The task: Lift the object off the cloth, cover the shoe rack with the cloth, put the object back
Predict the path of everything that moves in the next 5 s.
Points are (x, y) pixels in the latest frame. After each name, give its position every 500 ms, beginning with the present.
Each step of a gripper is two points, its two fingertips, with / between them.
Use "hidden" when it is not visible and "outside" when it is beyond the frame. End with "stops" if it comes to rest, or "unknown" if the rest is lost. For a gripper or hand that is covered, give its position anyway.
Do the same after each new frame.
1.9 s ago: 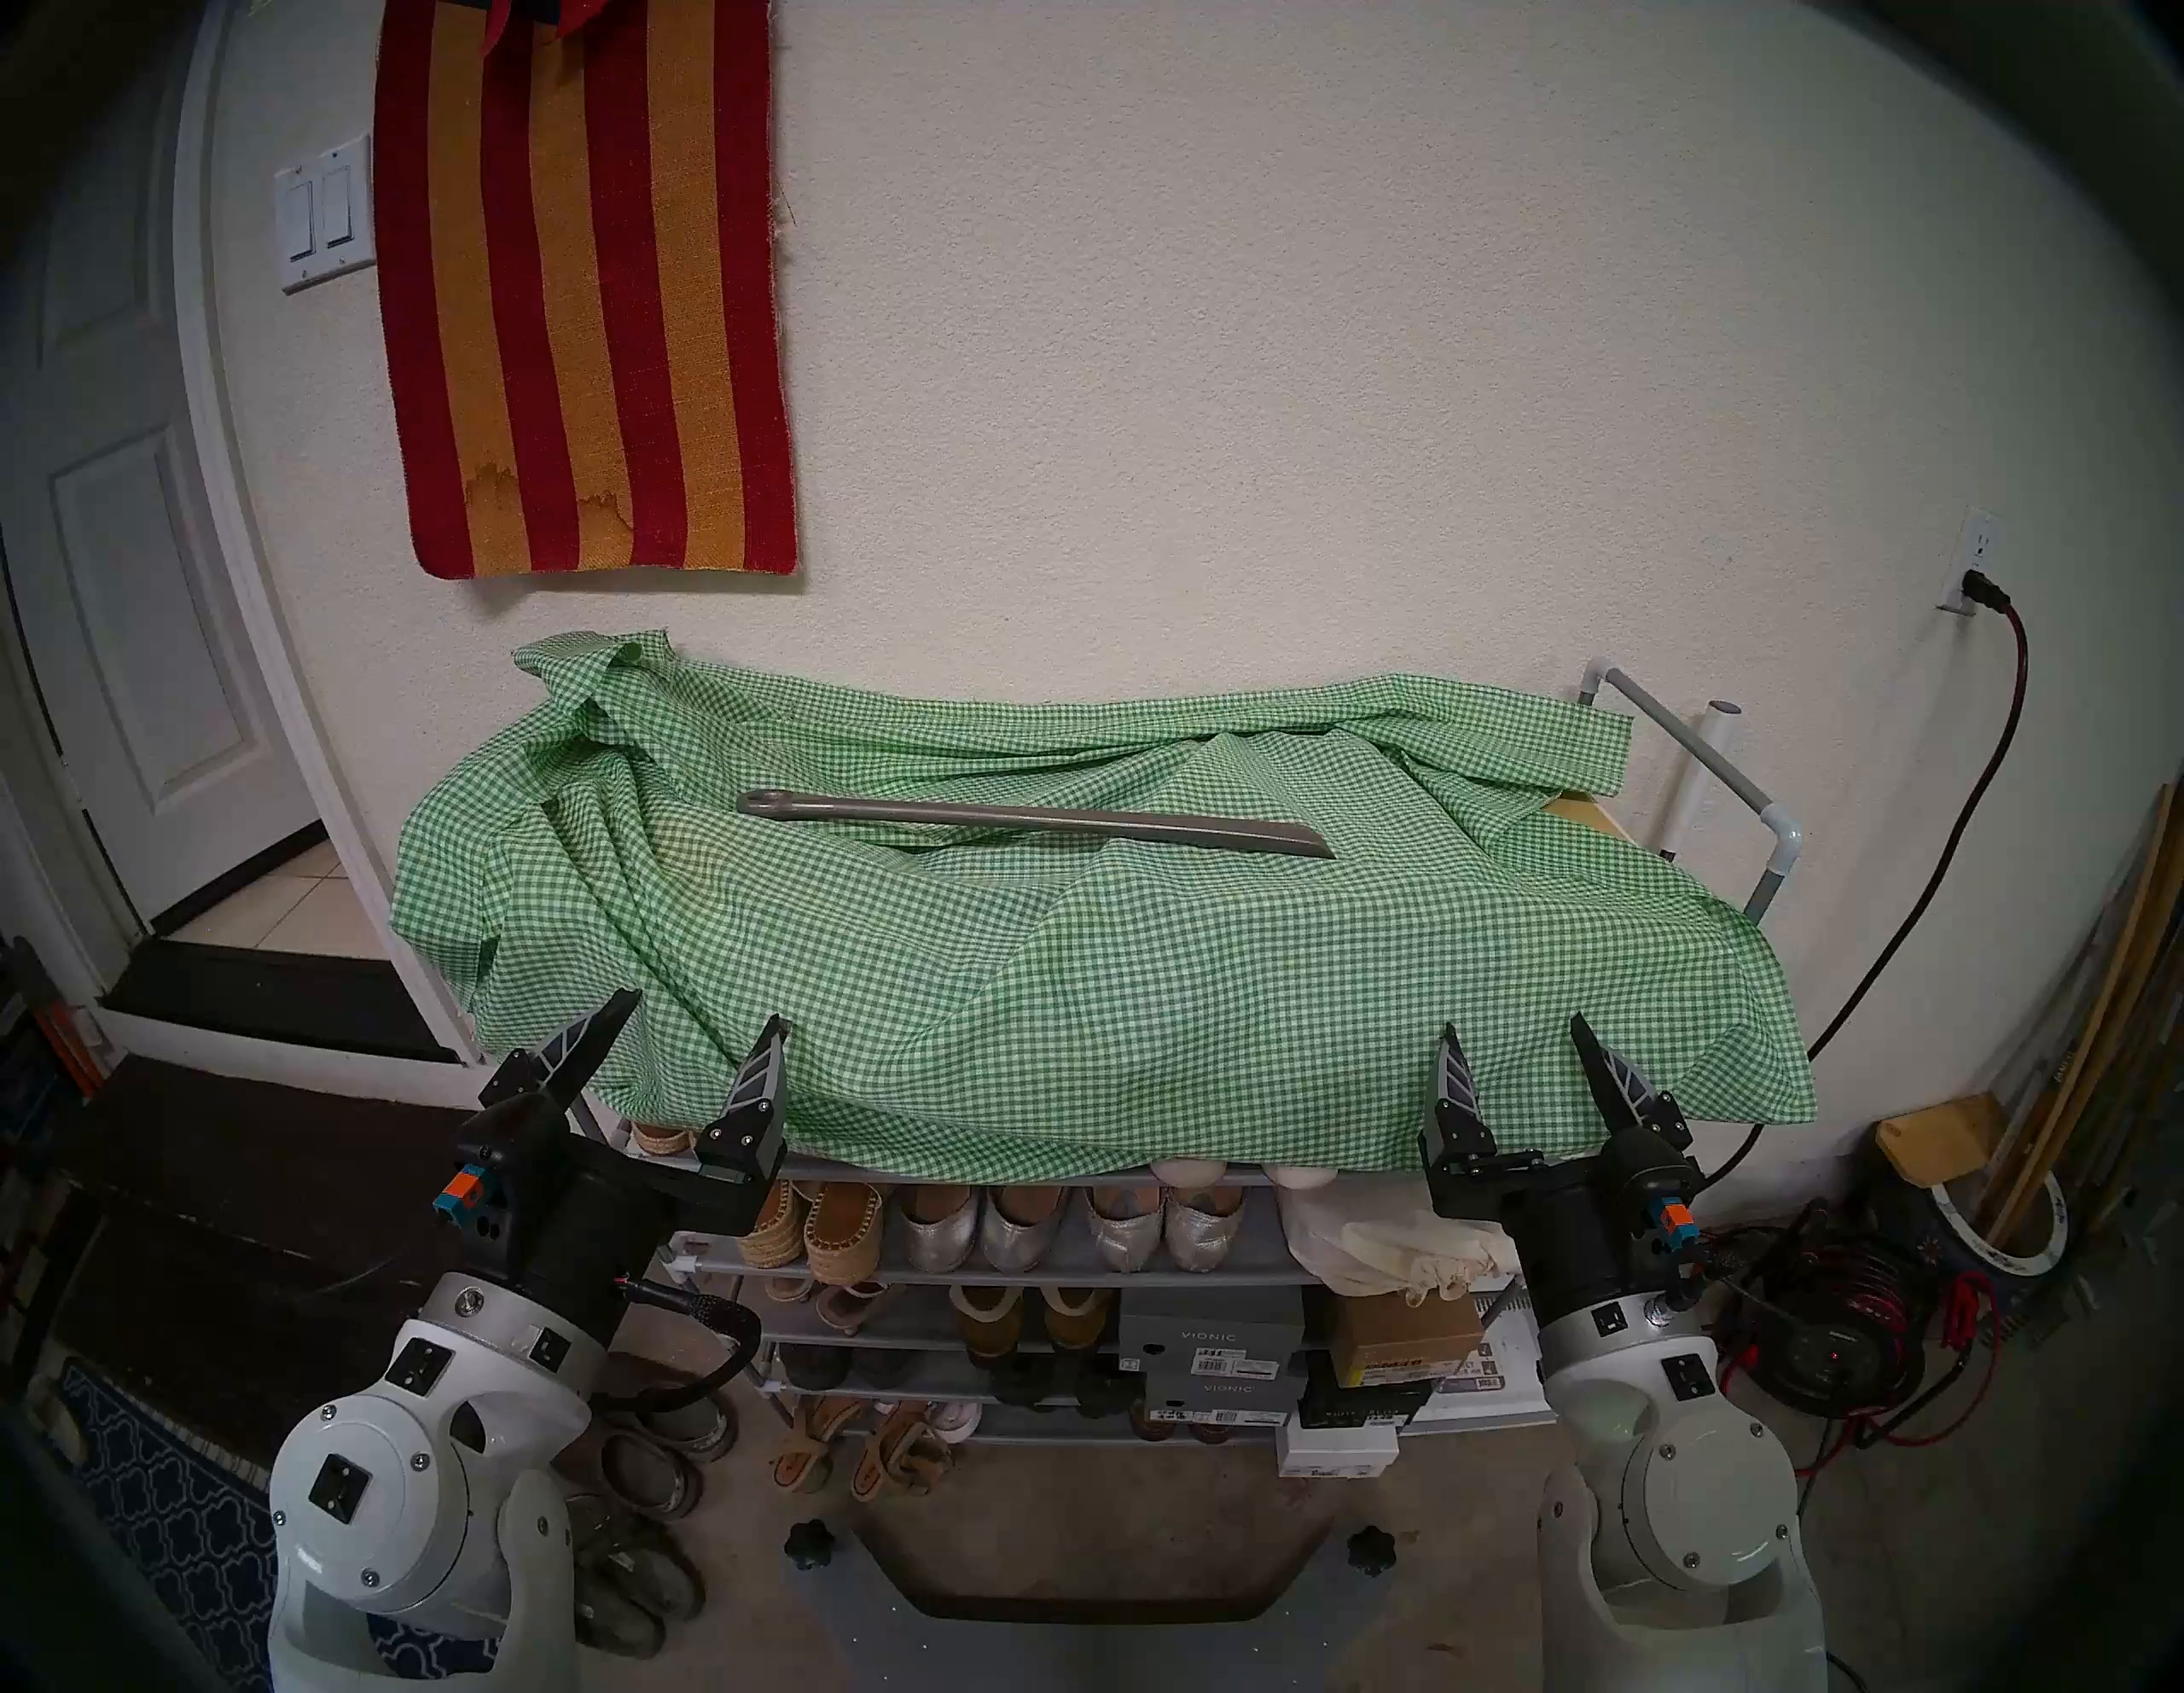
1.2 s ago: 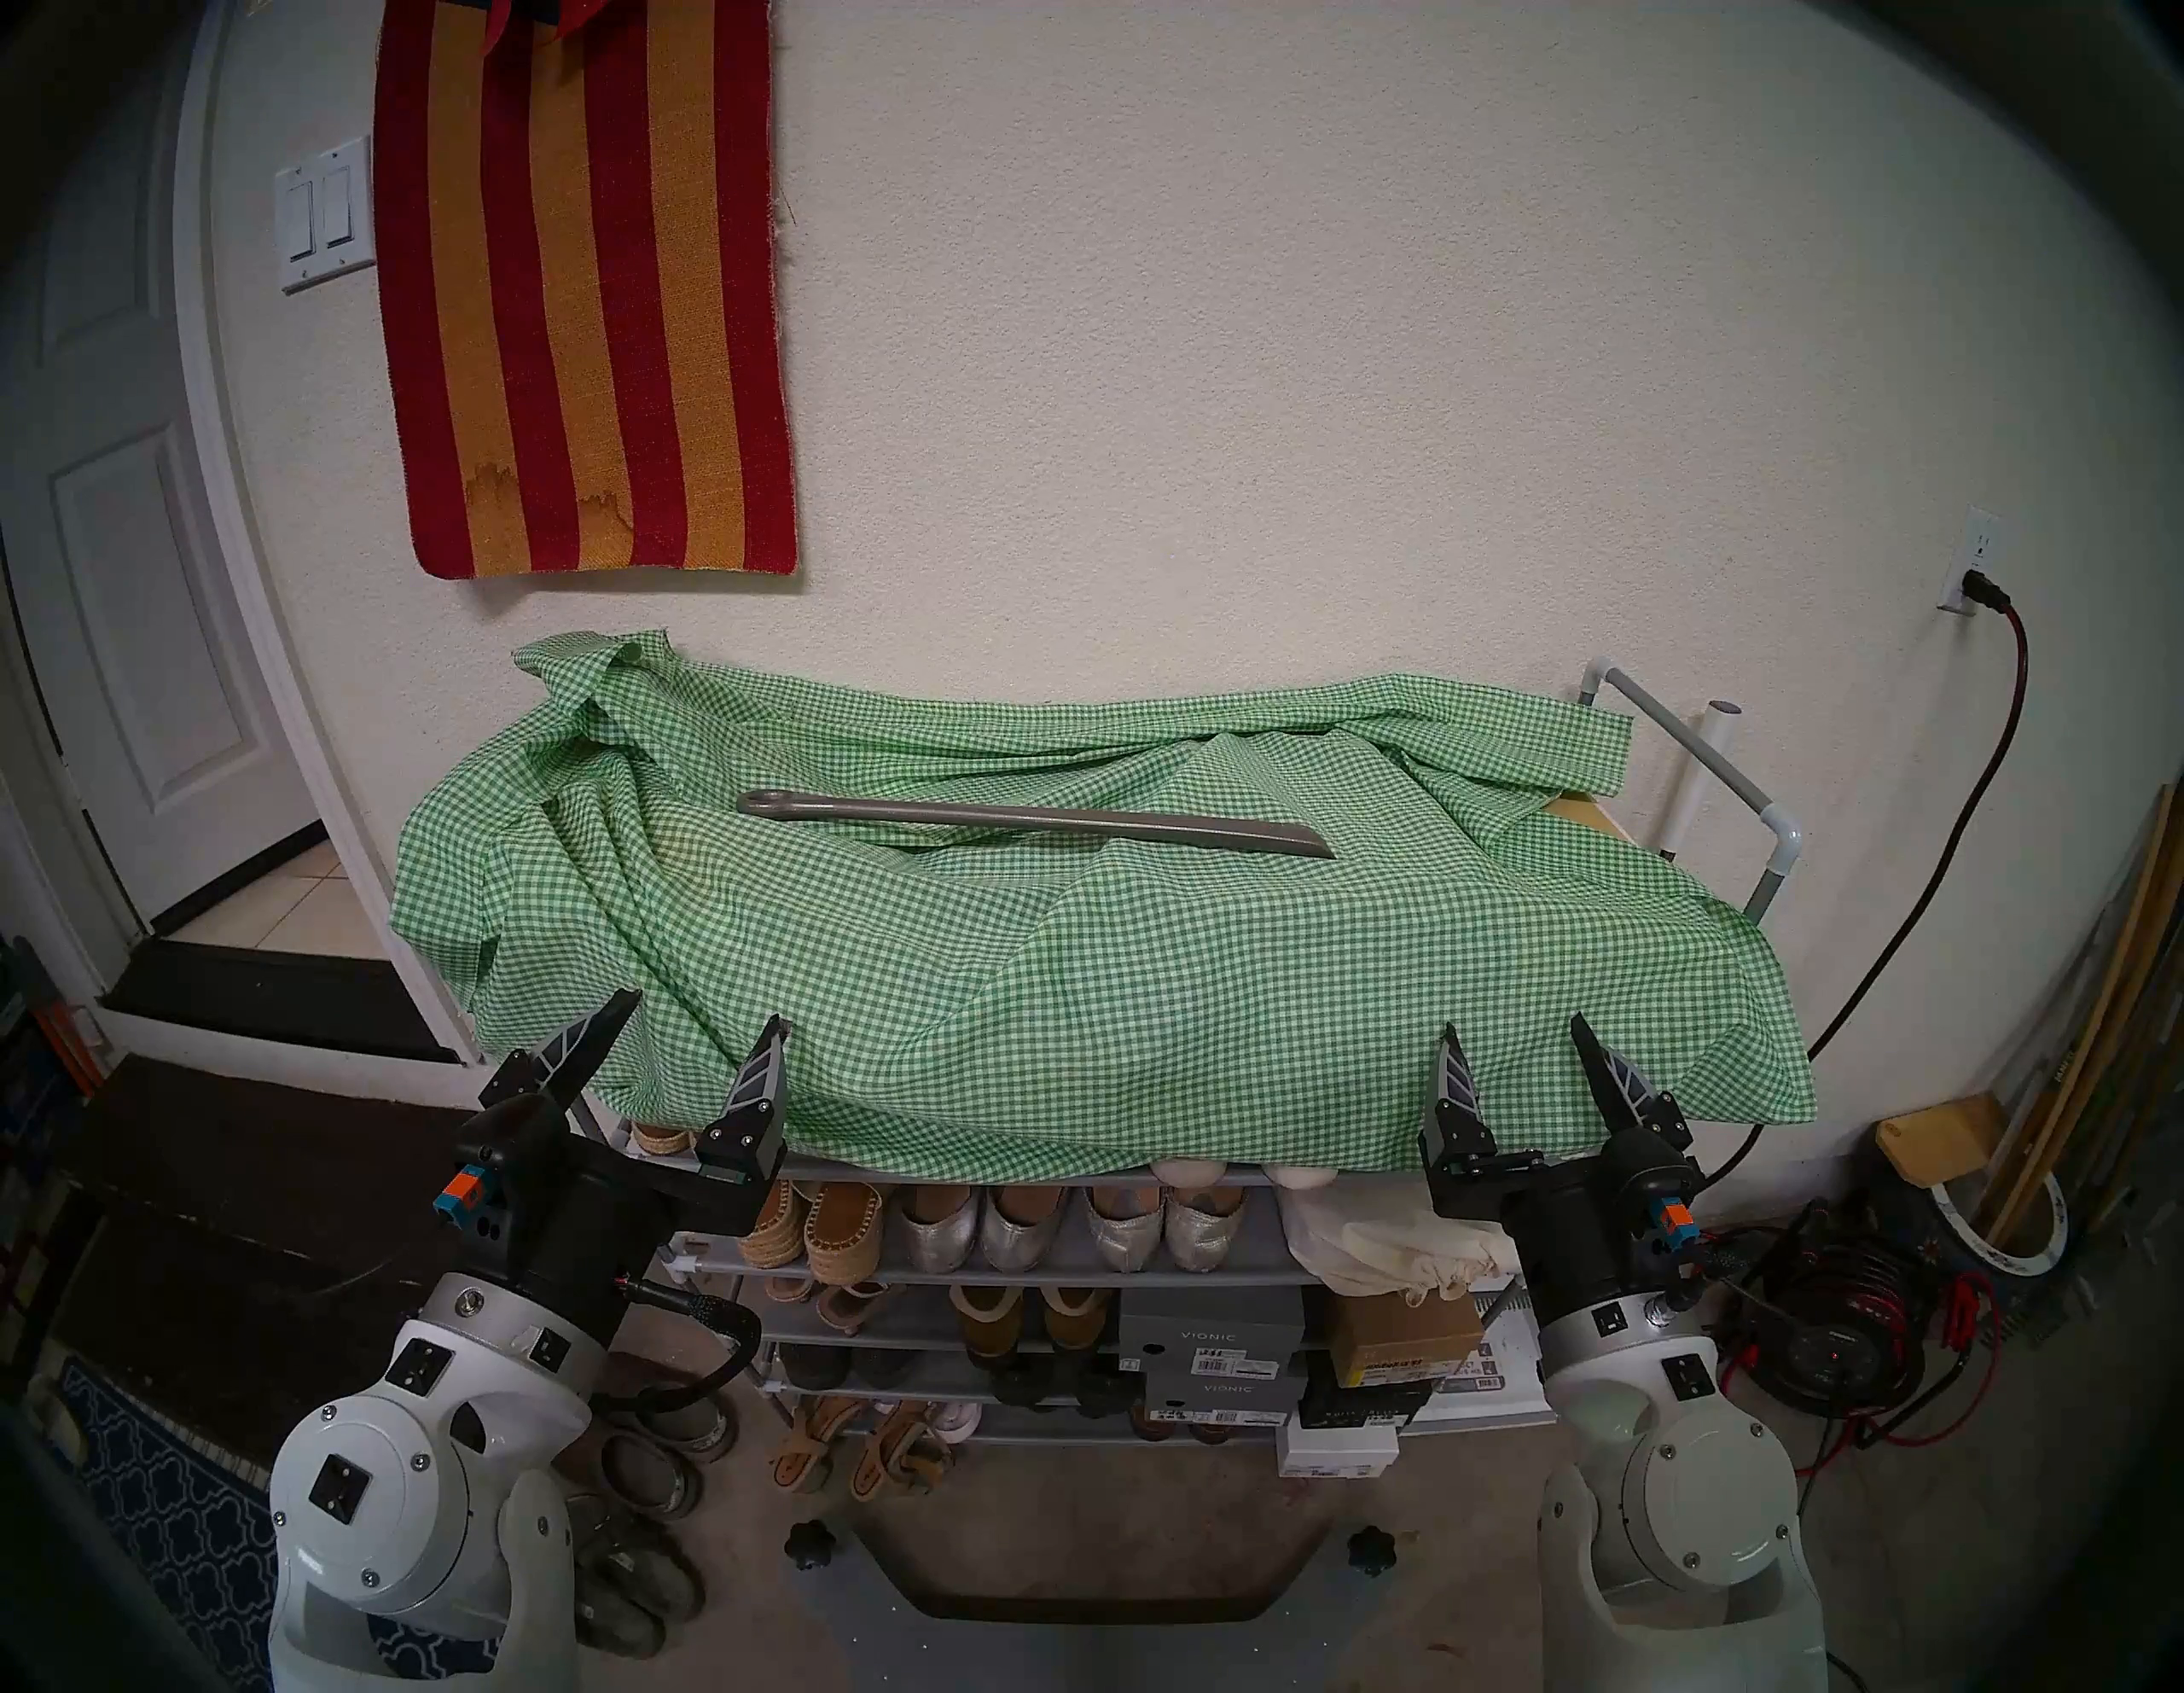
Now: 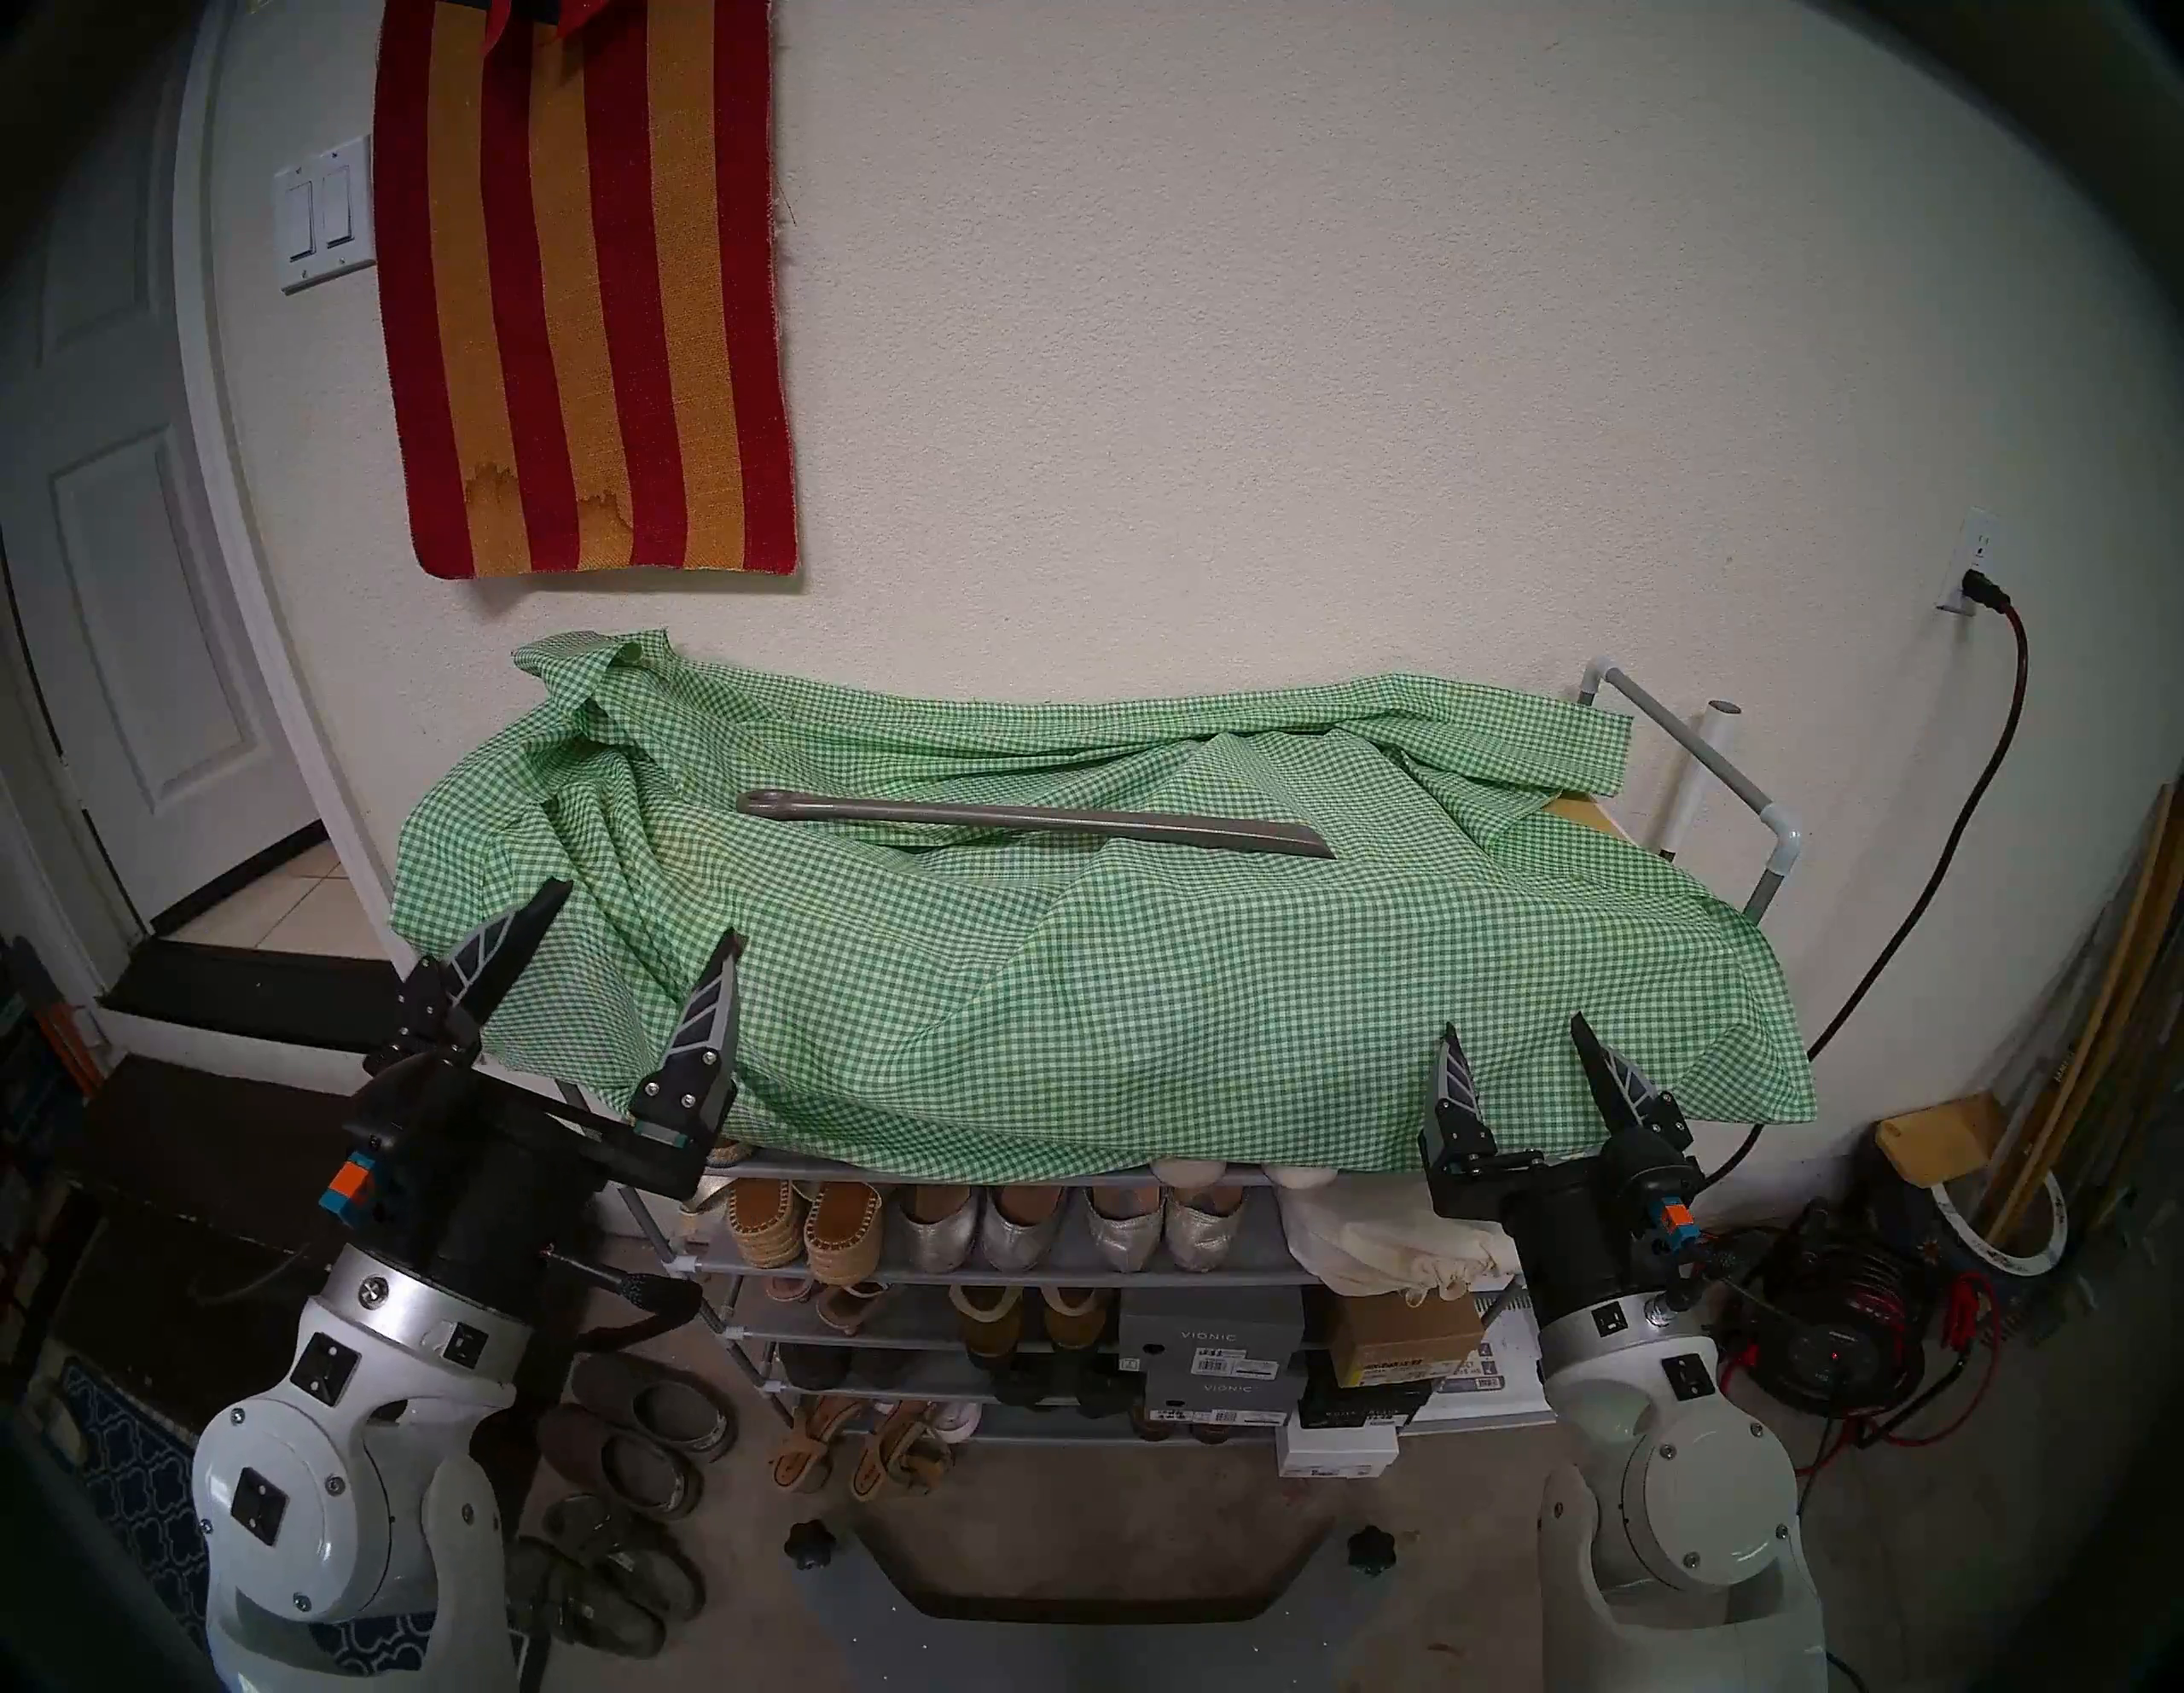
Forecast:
long metal shoehorn: (1041, 823) (1041, 823) (1041, 823) (1041, 823) (1041, 823) (1041, 823) (1041, 823) (1043, 822) (1069, 806) (1068, 605) (902, 306)
robot's left gripper: (568, 885)/(723, 929) (527, 708)/(699, 782) (606, 622)/(754, 740) (706, 579)/(818, 725) (799, 673)/(854, 816) (884, 682)/(904, 827) (979, 724)/(970, 855) (965, 711)/(956, 829) (981, 802)/(981, 808) (970, 592)/(972, 608) (763, 315)/(771, 332)

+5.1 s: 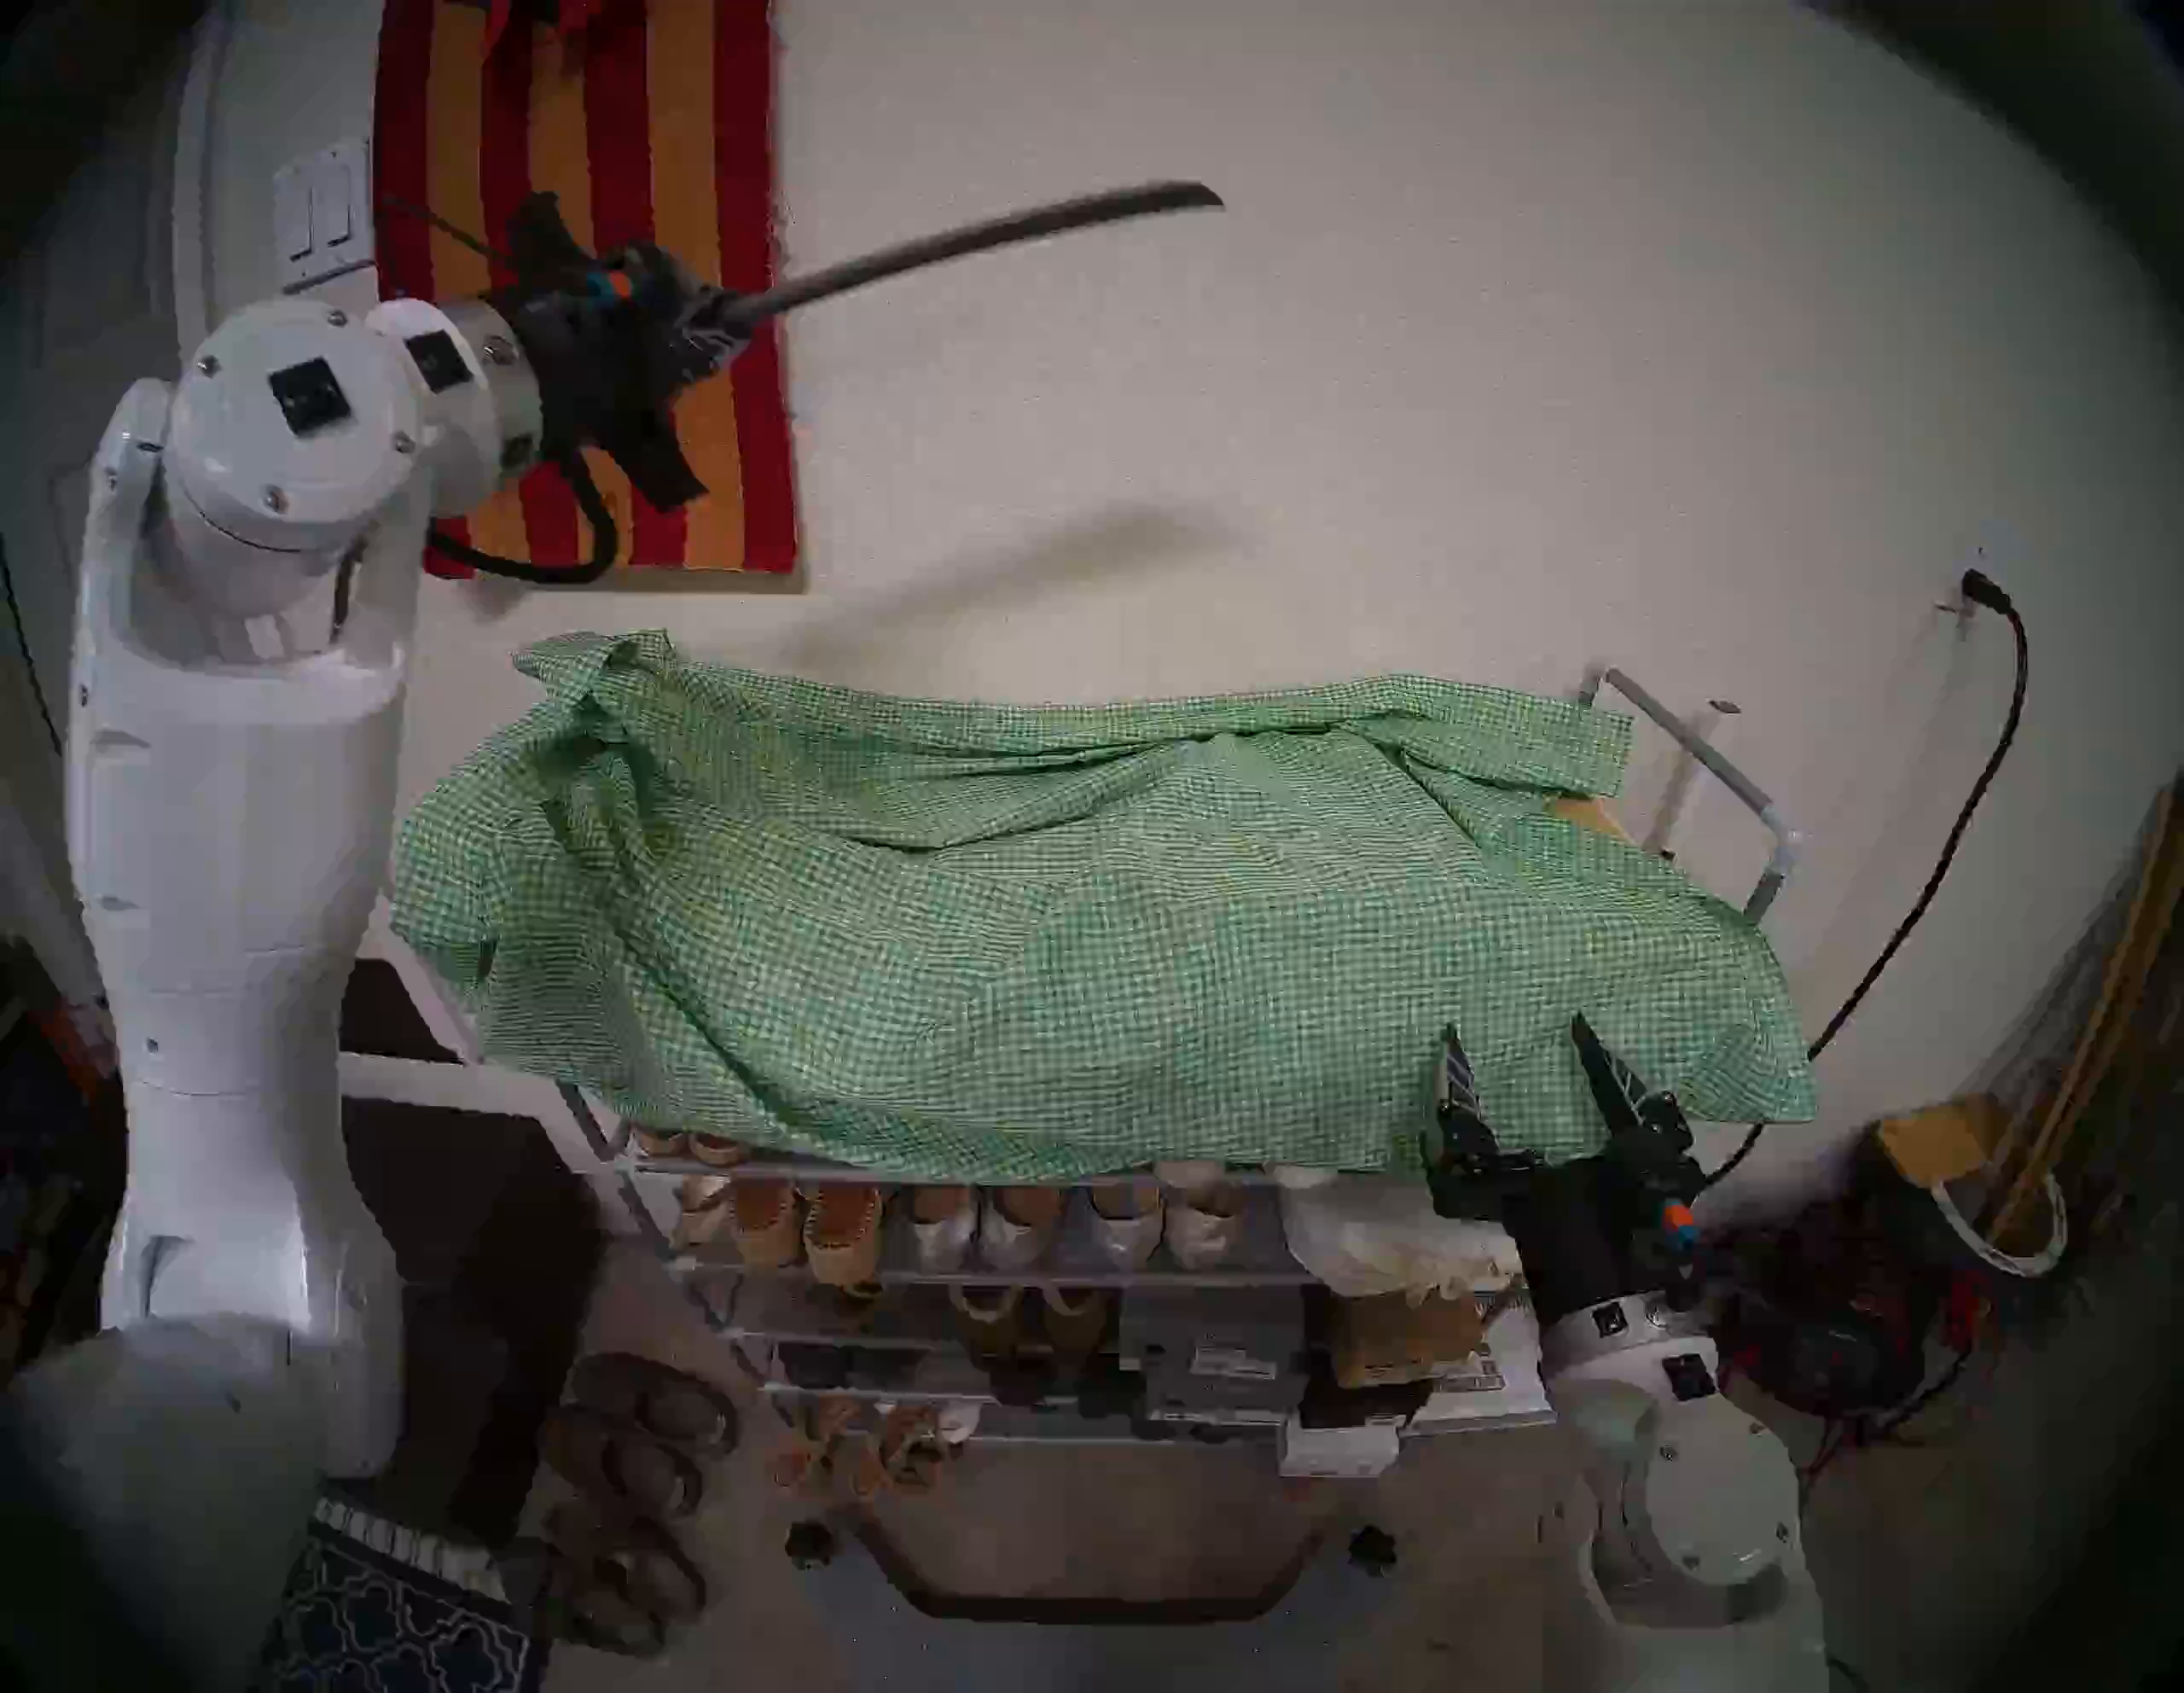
long metal shoehorn: (880, 266) (573, 59) hidden hidden hidden hidden hidden hidden hidden hidden hidden
green checkered cloth: (1071, 922) (1071, 922) (1071, 922) (1071, 922) (1071, 922) (1071, 922) (1068, 918) (1037, 911) (993, 905) stops
robot's left gripper: (724, 283)/(733, 300) (511, 129)/(517, 131) outside stops
robot's right gripper: (1568, 1029)/(1447, 1031) (1568, 1029)/(1448, 1031) (1569, 1029)/(1448, 1031) (1569, 1029)/(1448, 1031) (1569, 1029)/(1448, 1031) (1574, 1030)/(1455, 1034) (1583, 955)/(1471, 976) (1492, 928)/(1394, 953) (1442, 927)/(1348, 953) (1519, 919)/(1408, 950) (1625, 953)/(1507, 973)

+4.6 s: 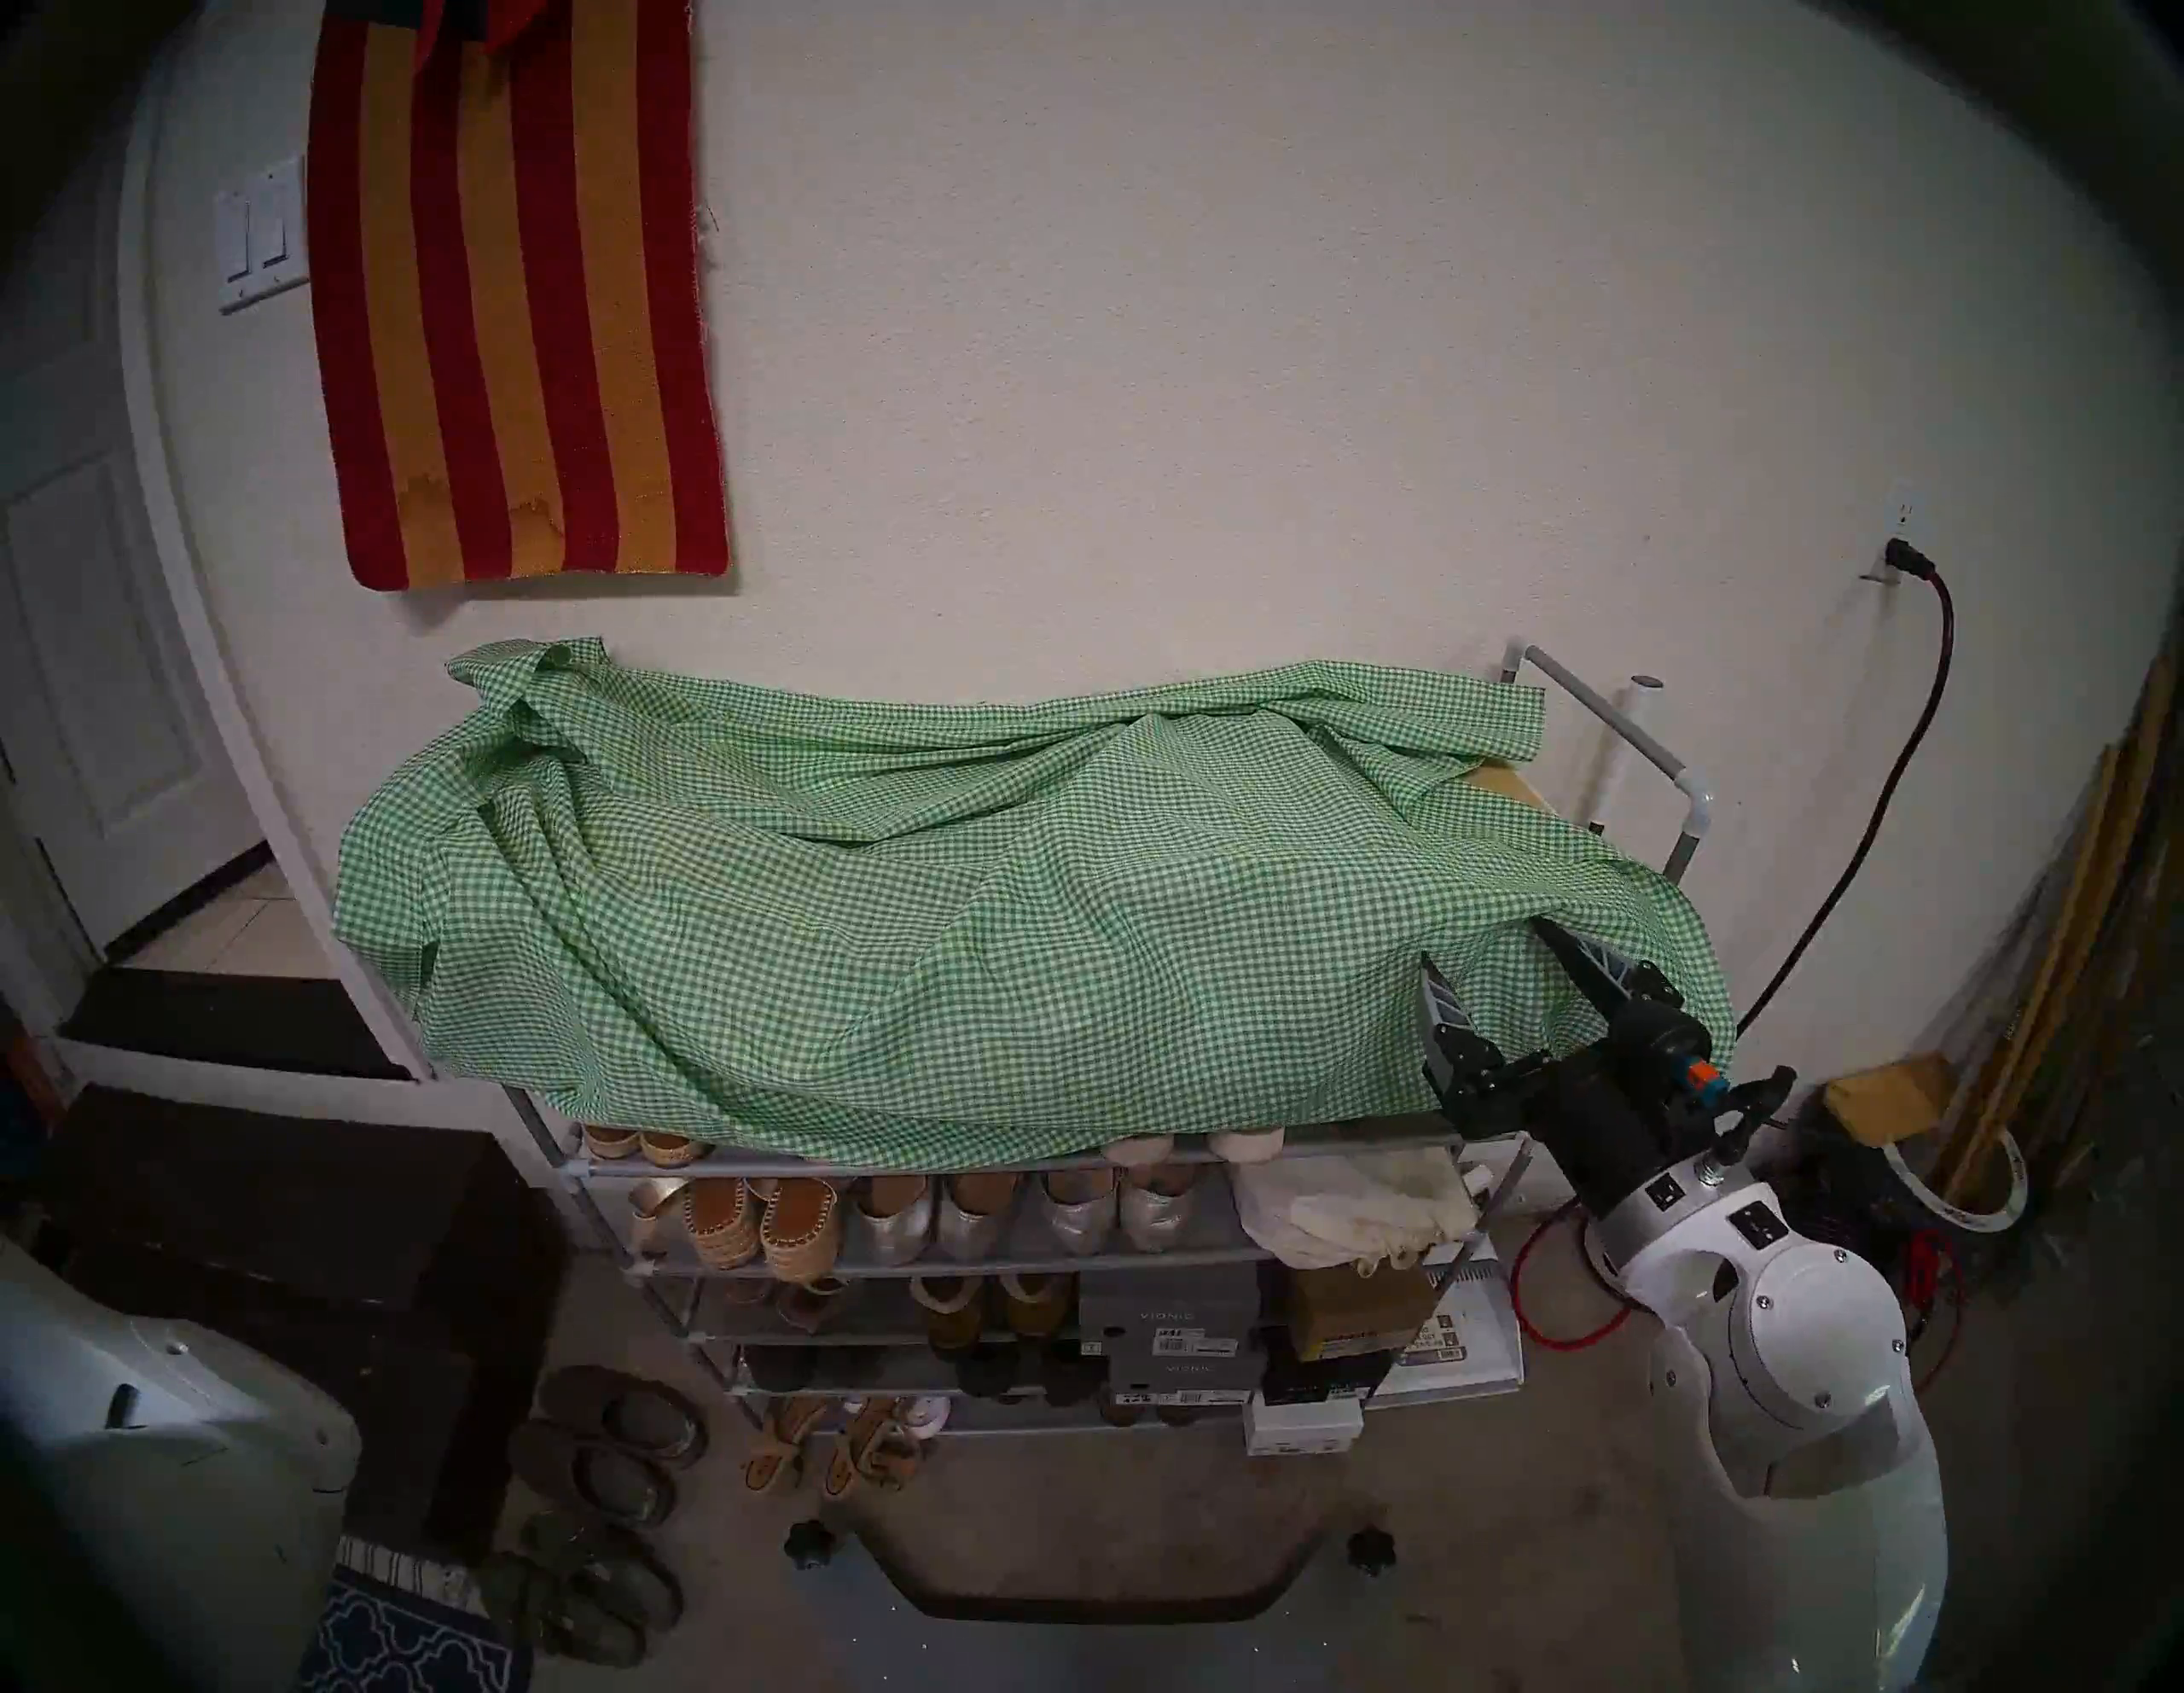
robot's right gripper: (1538, 929)/(1425, 961) (1657, 929)/(1535, 947) (1686, 818)/(1559, 840) (1690, 698)/(1566, 737) (1733, 540)/(1607, 596) (1726, 444)/(1608, 501) (1691, 410)/(1583, 460) (1587, 534)/(1498, 586) (1536, 603)/(1460, 661) (1500, 678)/(1437, 733) (1493, 677)/(1434, 731)

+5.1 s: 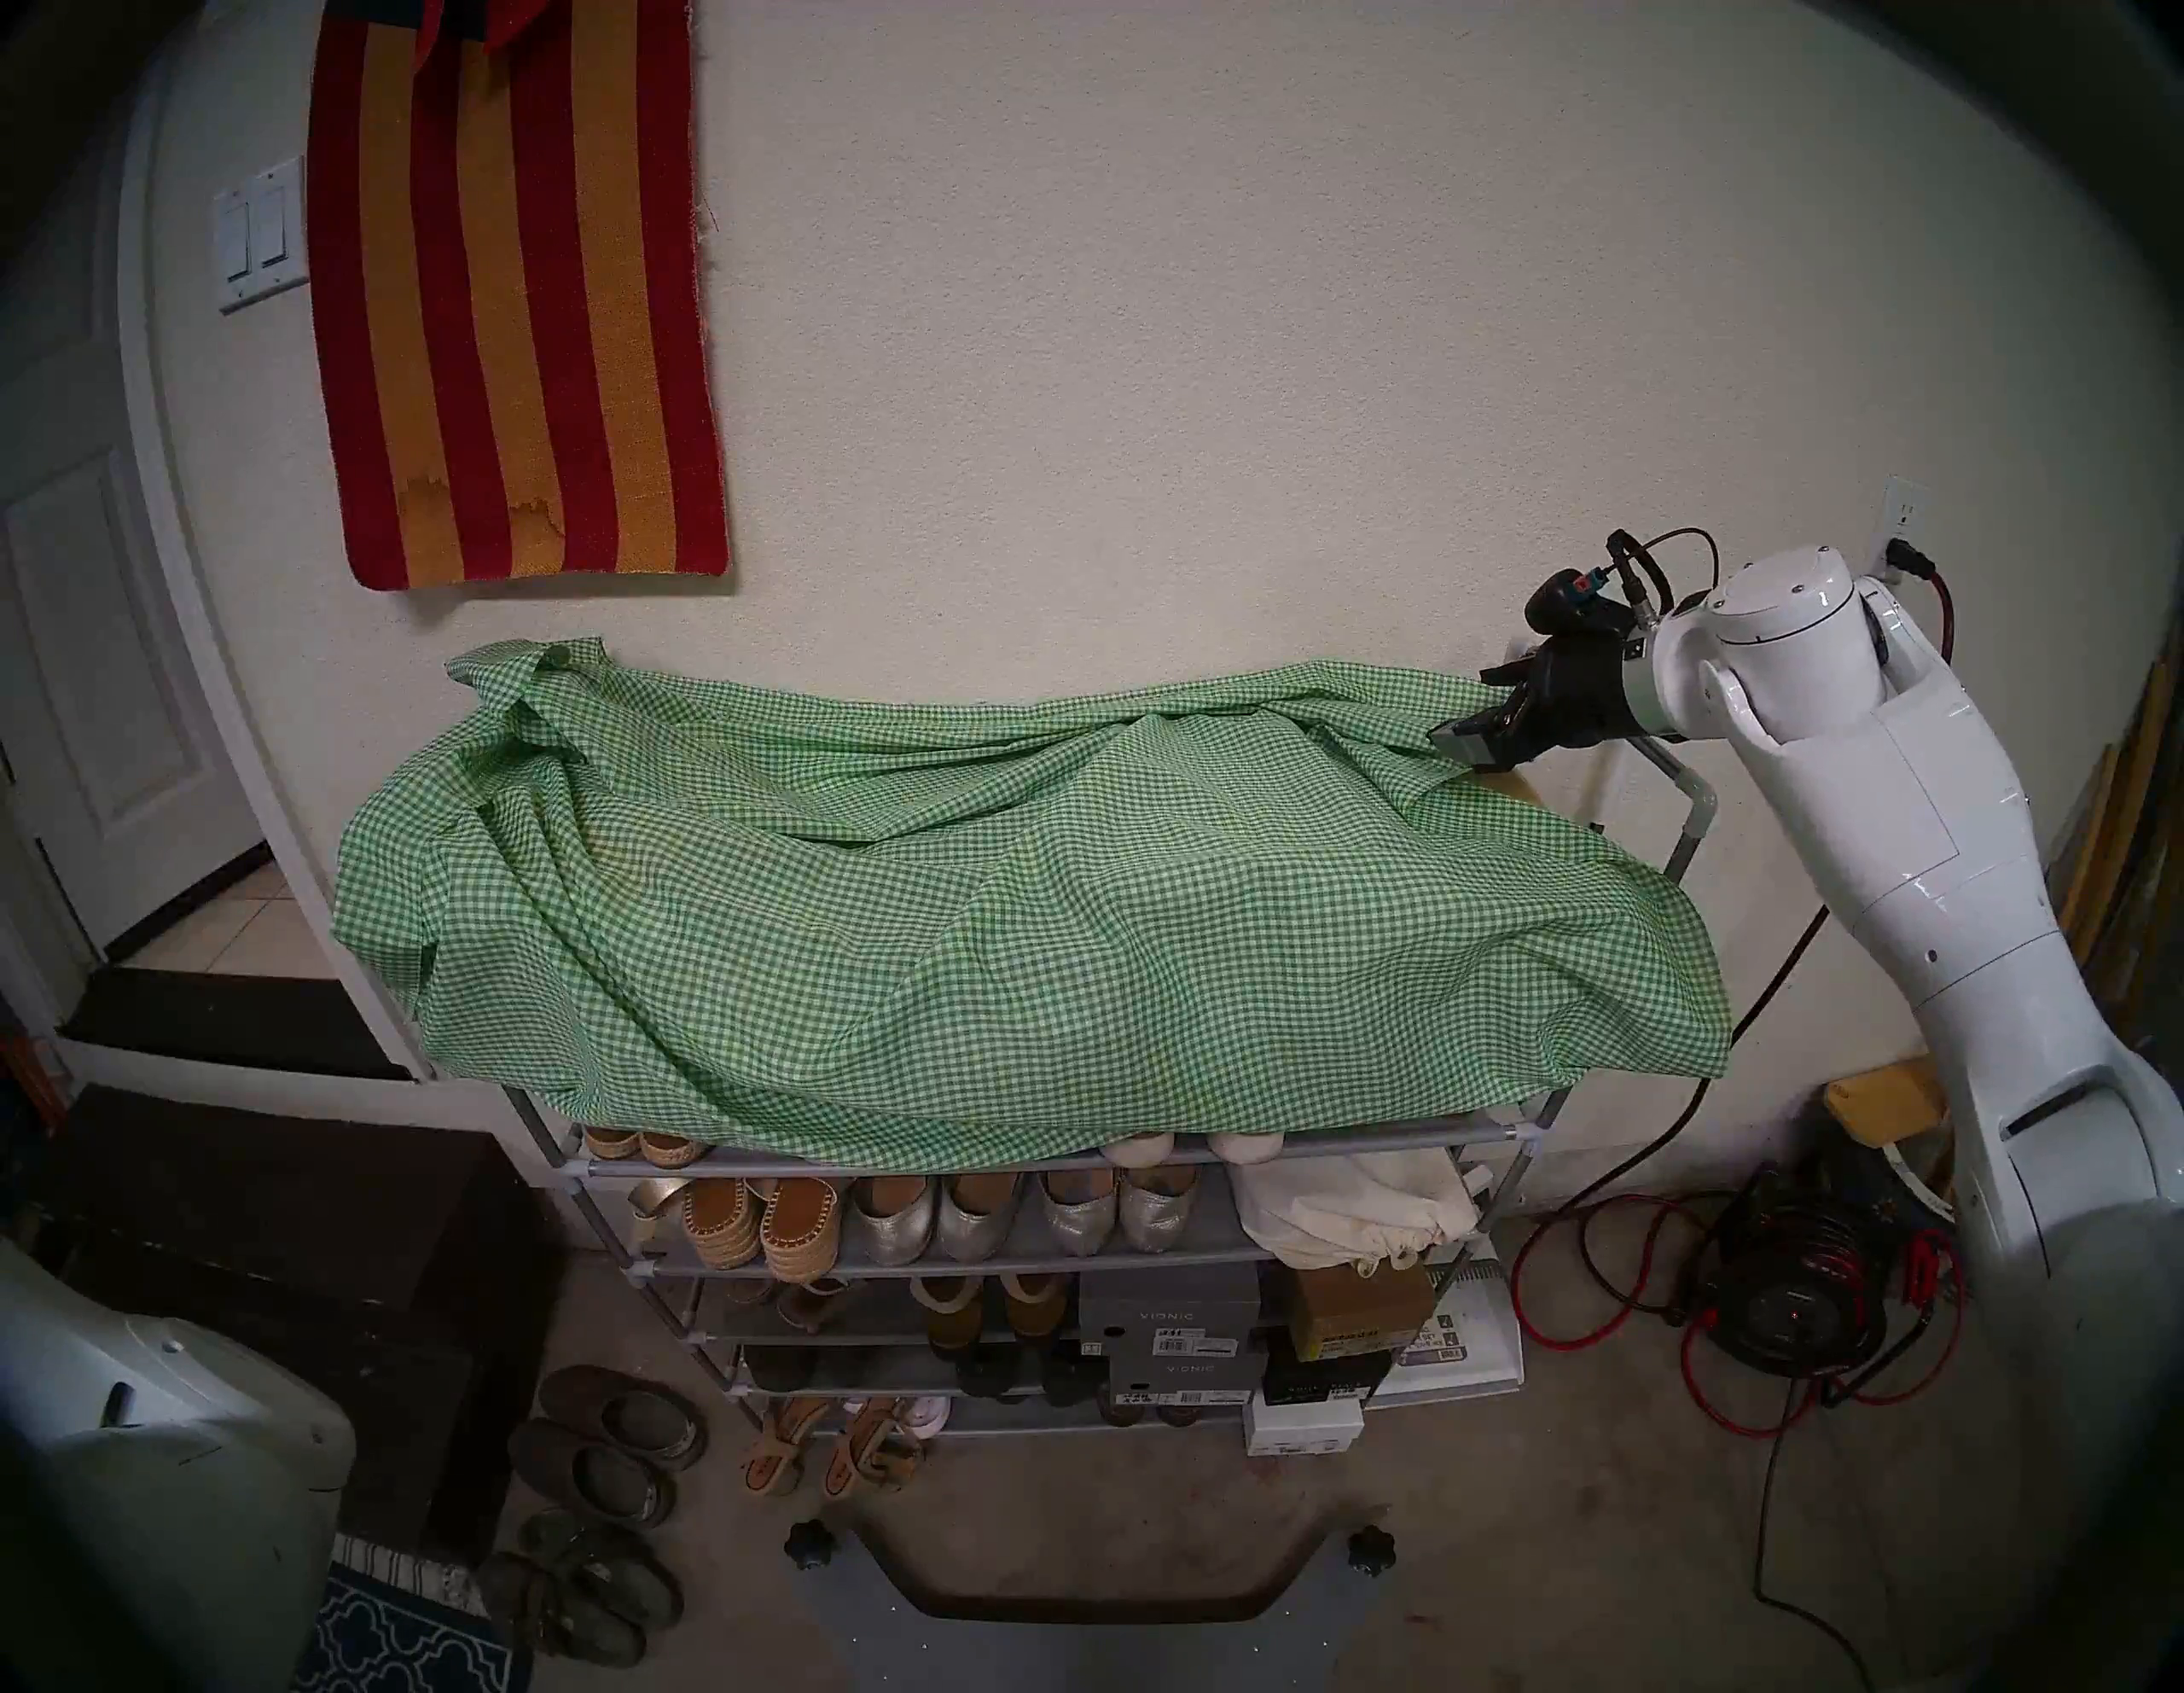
green checkered cloth: (1010, 908) (1010, 908) (1010, 908) (1010, 908) (1010, 908) (1009, 908) (1005, 907) (998, 905) (996, 917) (1031, 911) (1109, 922)
robot's right gripper: (1492, 679)/(1433, 733) (1469, 716)/(1415, 769) (1439, 720)/(1418, 742) (1468, 721)/(1418, 773) (1445, 734)/(1401, 779) (1405, 730)/(1403, 732) (1357, 702)/(1355, 704) (1337, 806)/(1337, 809) (1402, 840)/(1403, 843) (1587, 702)/(1588, 707) (1750, 722)/(1752, 727)

